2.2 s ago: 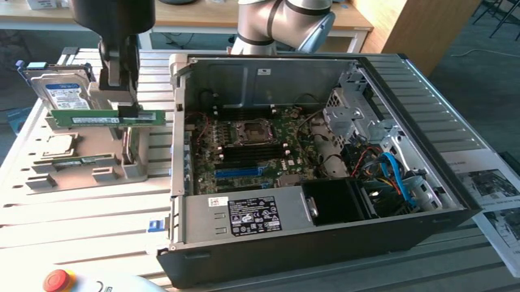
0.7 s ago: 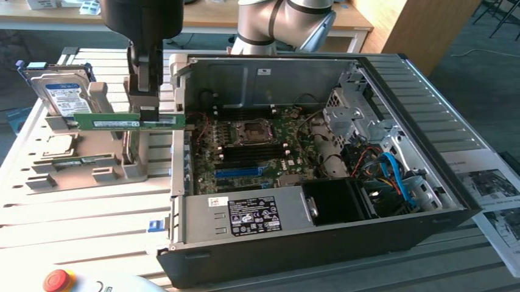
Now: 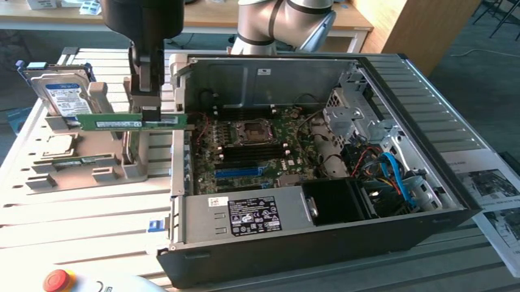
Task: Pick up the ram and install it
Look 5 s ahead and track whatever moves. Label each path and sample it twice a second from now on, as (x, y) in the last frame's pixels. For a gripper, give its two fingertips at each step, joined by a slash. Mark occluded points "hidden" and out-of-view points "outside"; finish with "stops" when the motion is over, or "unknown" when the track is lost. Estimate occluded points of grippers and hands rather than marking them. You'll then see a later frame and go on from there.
green RAM stick: (132, 122) (138, 122) (143, 123) (149, 123) (154, 124) (160, 125) (181, 127) (199, 128) (218, 129) (234, 129) (249, 130)
gripper: (156, 119)/(156, 120) (159, 119)/(159, 120) (164, 119)/(164, 120) (164, 119)/(164, 120) (169, 119)/(169, 120) (182, 121)/(183, 122) (197, 122)/(197, 123) (219, 124)/(219, 124) (235, 124)/(235, 125) (251, 125)/(251, 126) (266, 125)/(266, 126)

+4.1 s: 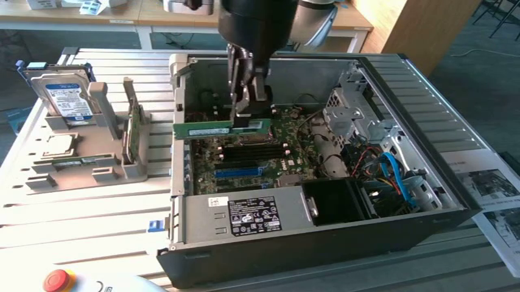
green RAM stick: (222, 129) (237, 129) (252, 130) (267, 130) (270, 128) (271, 124) (271, 120) (271, 115) (269, 109) (267, 103) (265, 97)
gripper: (238, 124)/(238, 125) (254, 125)/(254, 126) (269, 125)/(269, 126) (284, 125)/(285, 126) (290, 125)/(291, 126) (290, 124)/(291, 125) (288, 118)/(289, 118) (286, 109)/(286, 109) (283, 101)/(283, 101) (281, 94)/(281, 95) (279, 90)/(279, 90)

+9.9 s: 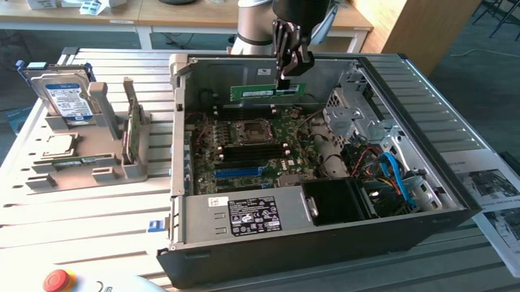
gripper: (281, 86)/(281, 87) (281, 87)/(281, 87) (281, 87)/(281, 87) (281, 87)/(281, 87) (281, 87)/(281, 87) (281, 87)/(281, 88) (281, 88)/(281, 89) (280, 89)/(281, 90) (279, 92)/(279, 92) (278, 95)/(278, 95) (277, 99)/(277, 99)

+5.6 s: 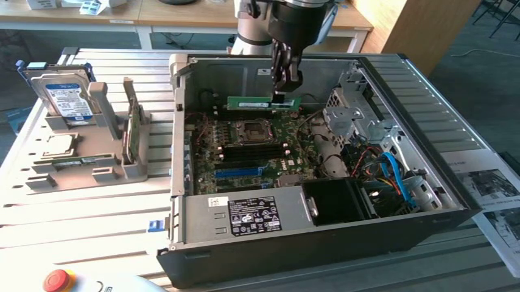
green RAM stick: (263, 105) (263, 105) (263, 105) (263, 105) (263, 105) (263, 107) (263, 110) (262, 113) (262, 117) (261, 120) (260, 124)
gripper: (277, 100)/(277, 101) (277, 100)/(277, 101) (277, 100)/(277, 101) (277, 100)/(277, 101) (277, 100)/(277, 101) (276, 101)/(276, 102) (276, 105)/(276, 106) (275, 109)/(275, 109) (274, 112)/(274, 113) (274, 116)/(274, 116) (273, 119)/(273, 120)

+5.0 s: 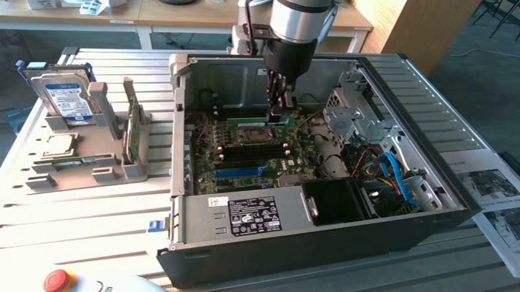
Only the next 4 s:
green RAM stick: (260, 124) (260, 127) (260, 130) (259, 134) (259, 137) (258, 140) stops
gripper: (273, 119)/(273, 120) (272, 122)/(272, 123) (272, 126)/(272, 126) (271, 129)/(271, 129) (270, 132)/(270, 132) (269, 135)/(270, 135) (269, 137)/(269, 138) stops

